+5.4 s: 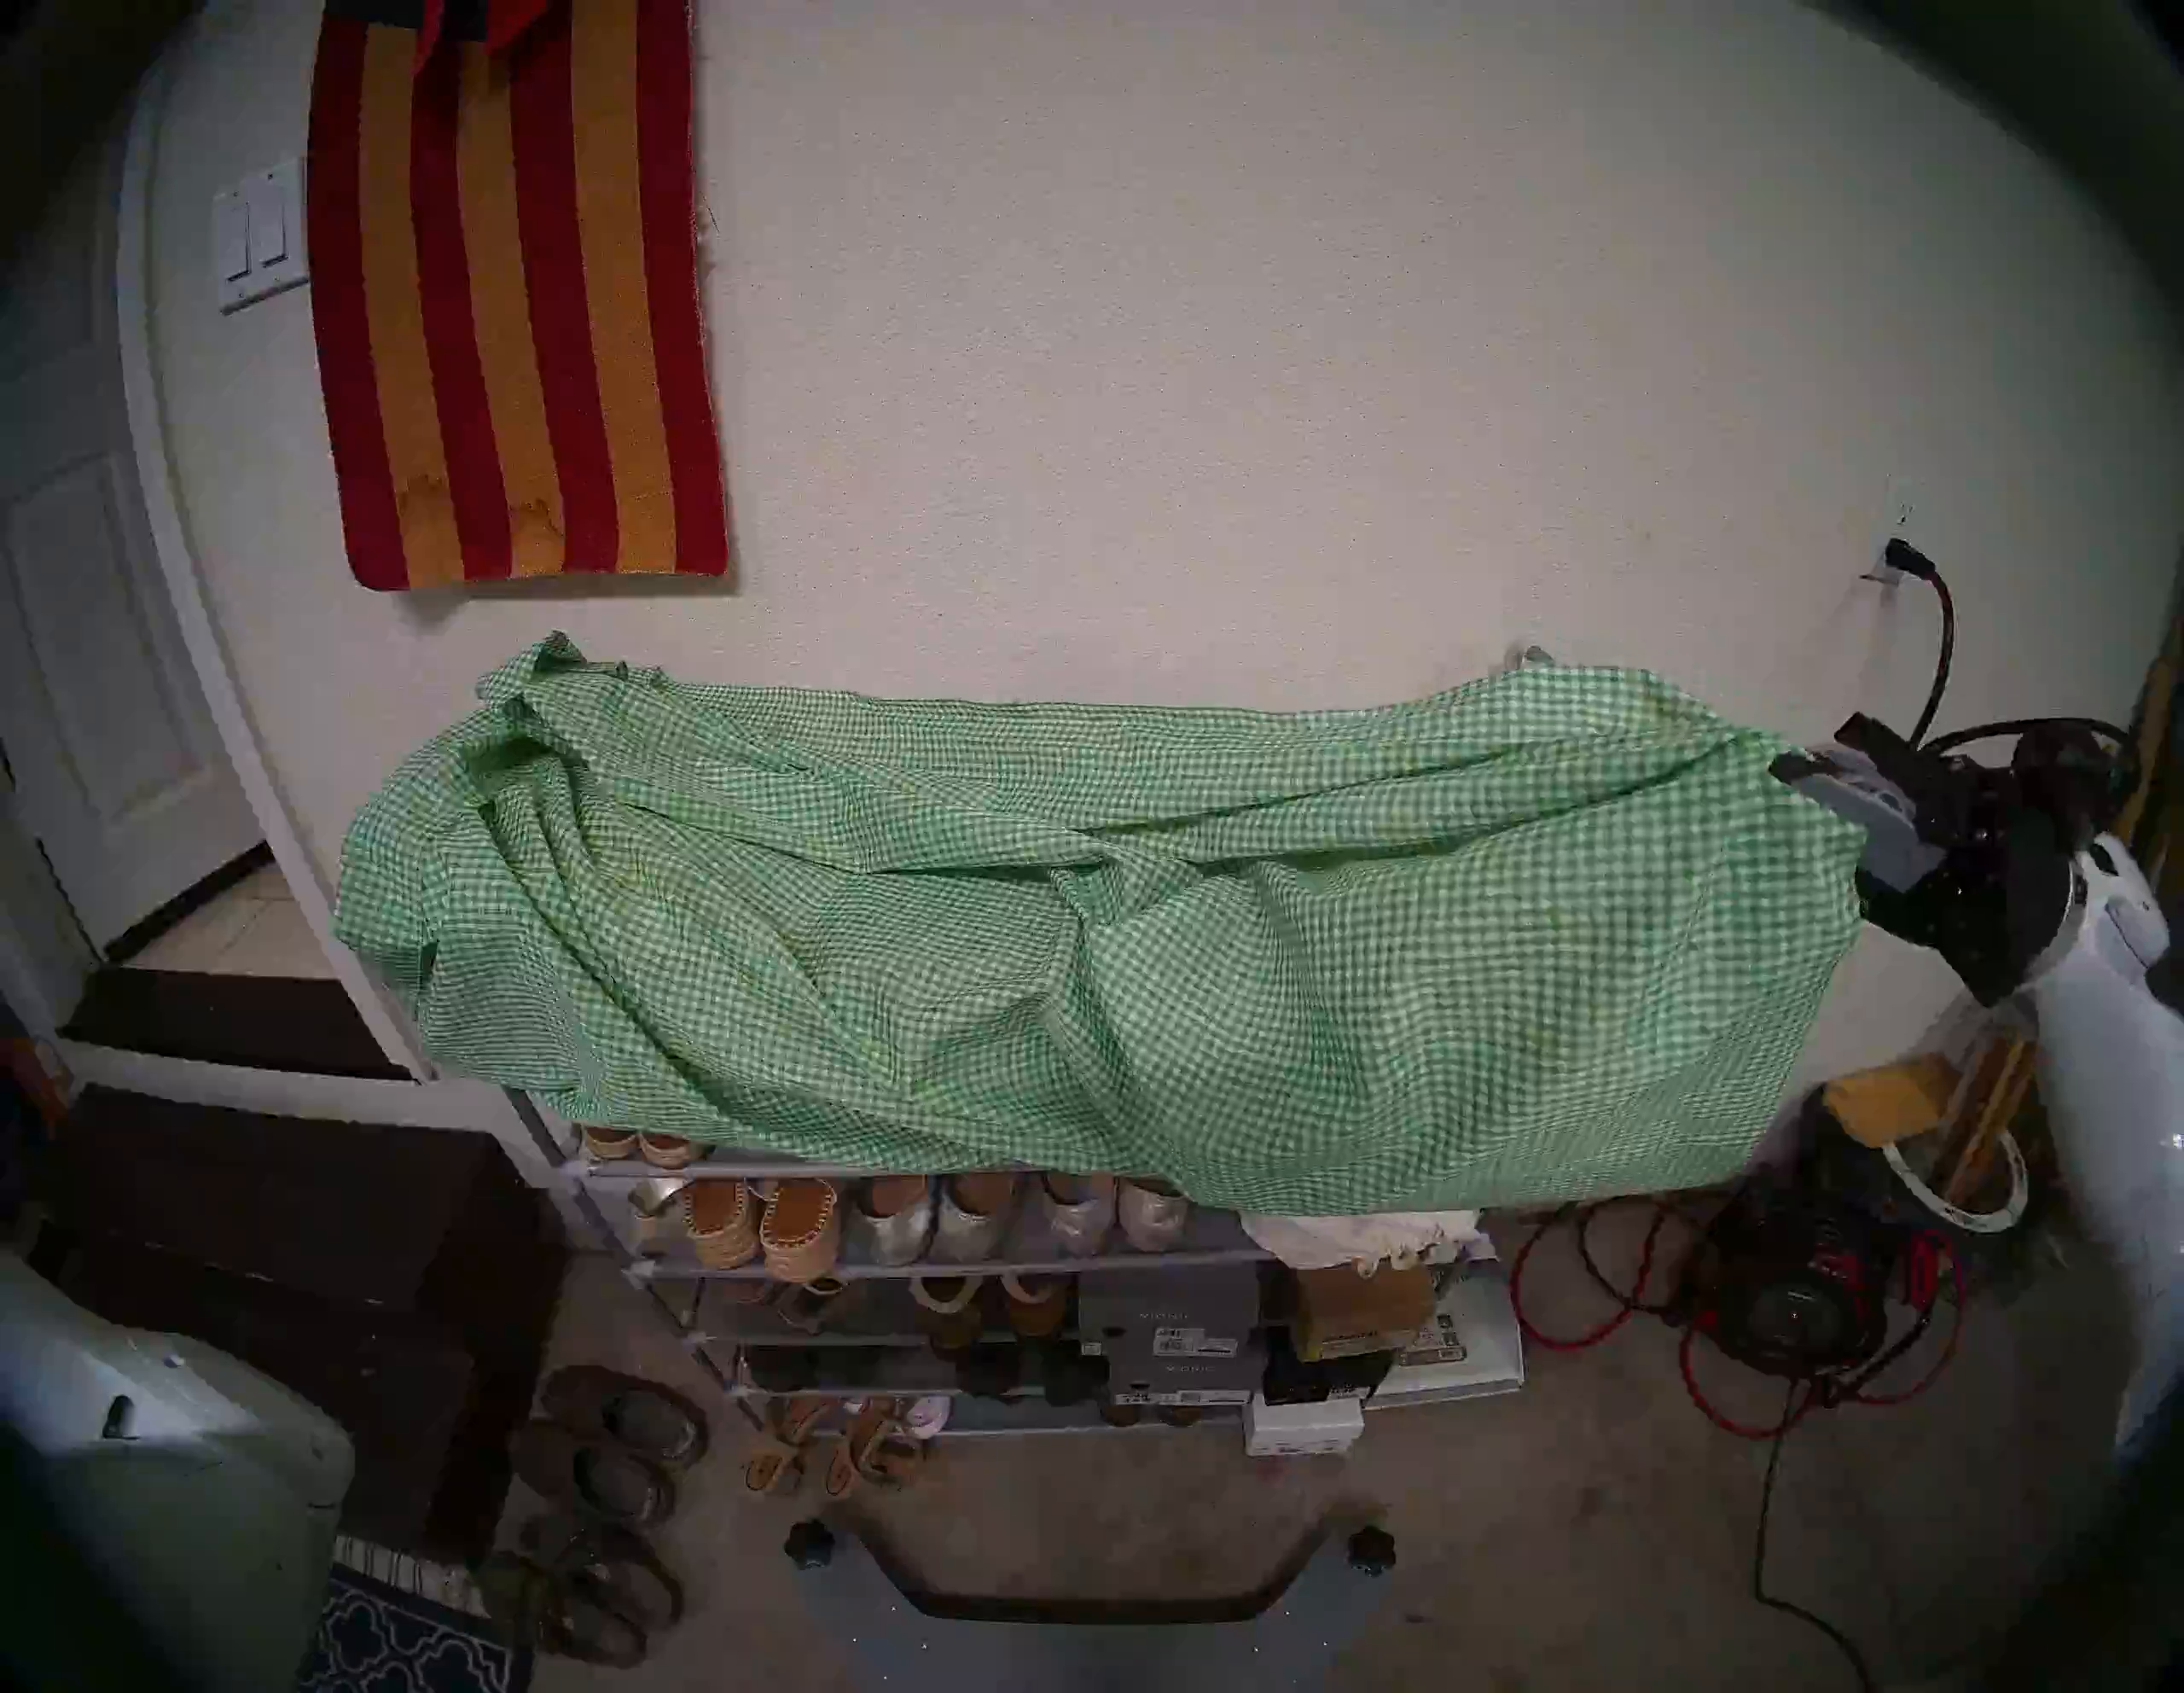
green checkered cloth: (1113, 932) (1001, 978) (973, 1008) (1000, 1060) (1004, 1081) (1018, 1099) stops
robot's right gripper: (1770, 776)/(1773, 781) (1556, 1077)/(1558, 1081) (1439, 1406)/(1441, 1411) (1353, 1594)/(1354, 1598) (1337, 1567)/(1337, 1571) (1370, 1540)/(1370, 1543) (1401, 1505)/(1400, 1508) (1408, 1455)/(1407, 1458) (1401, 1434)/(1400, 1436) (1348, 1364)/(1347, 1366) (1340, 1346)/(1314, 1428)

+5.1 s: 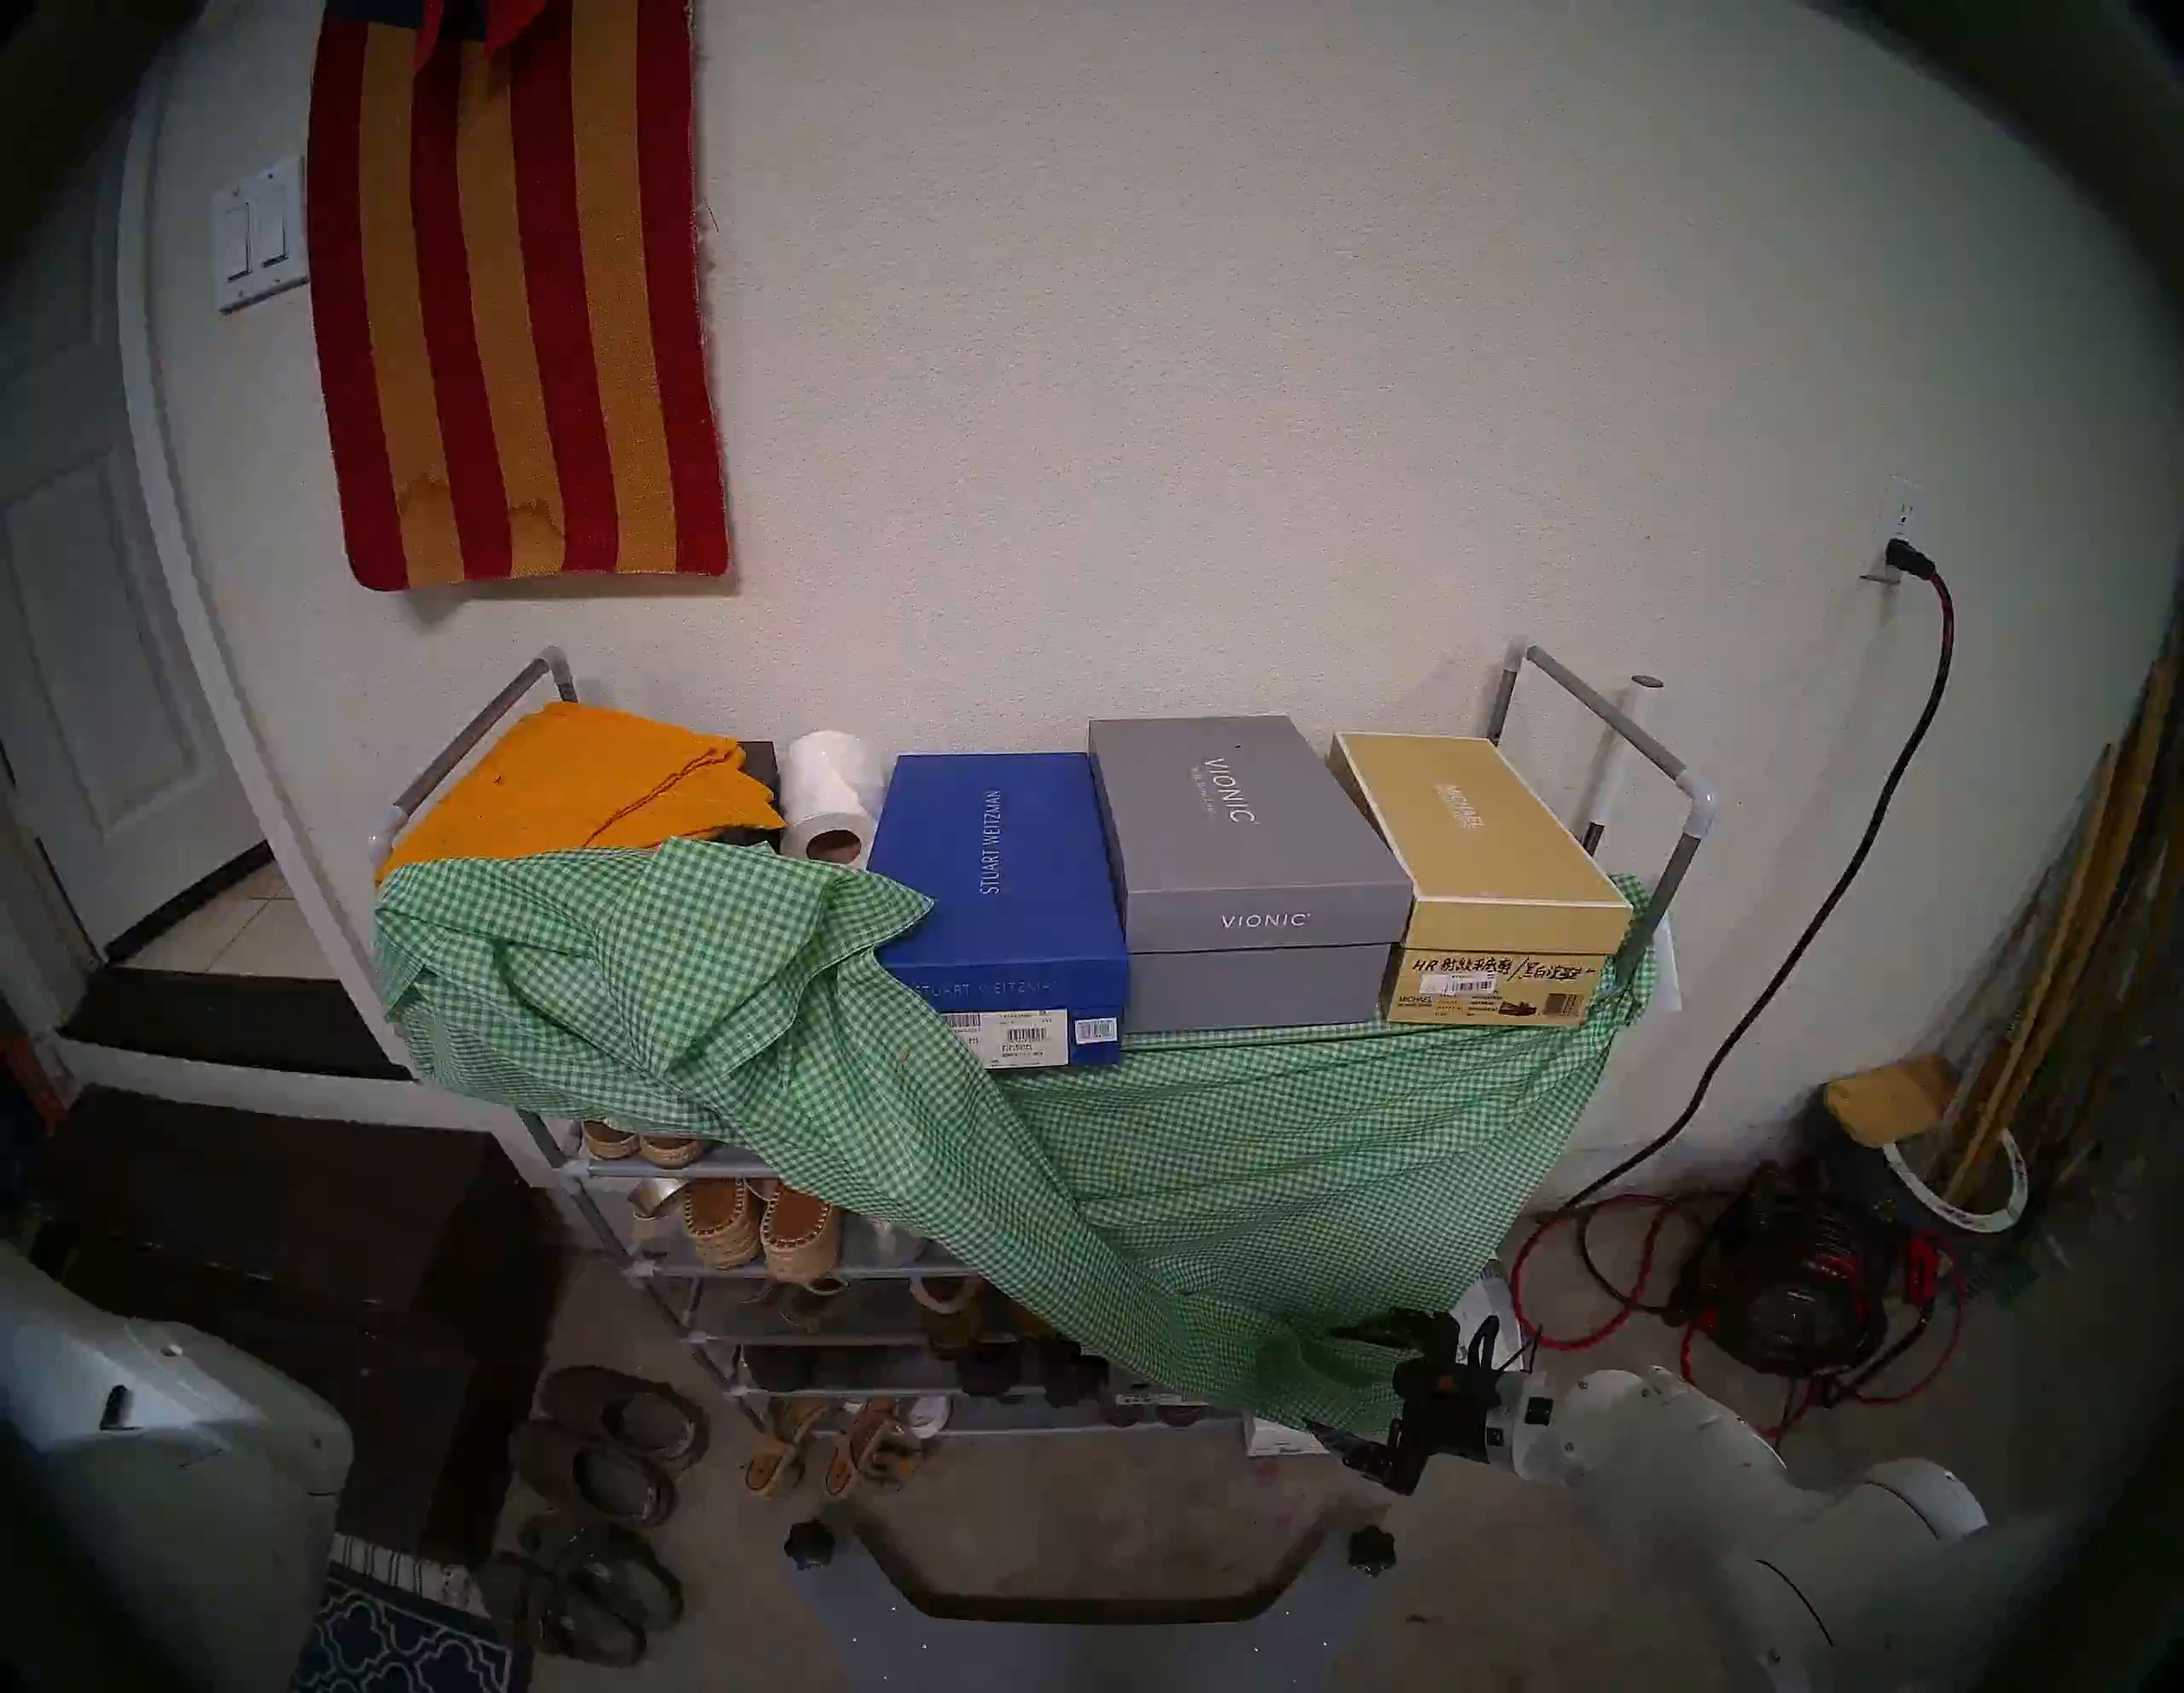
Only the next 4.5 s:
green checkered cloth: (1020, 1116) (1020, 1116) (1020, 1116) (1020, 1116) (1020, 1116) (1035, 1156) (1052, 1236) (1052, 1272) stops
robot's right gripper: (1330, 1324)/(1303, 1407) (1262, 1272)/(1228, 1362) (1190, 1275)/(1156, 1371) (1180, 1228)/(1150, 1301) (1128, 1231)/(1104, 1295) (1102, 1345)/(1101, 1349) (1155, 1456)/(1155, 1460) (1179, 1412)/(1176, 1448) (1284, 1273)/(1262, 1360) (1409, 1249)/(1360, 1322)

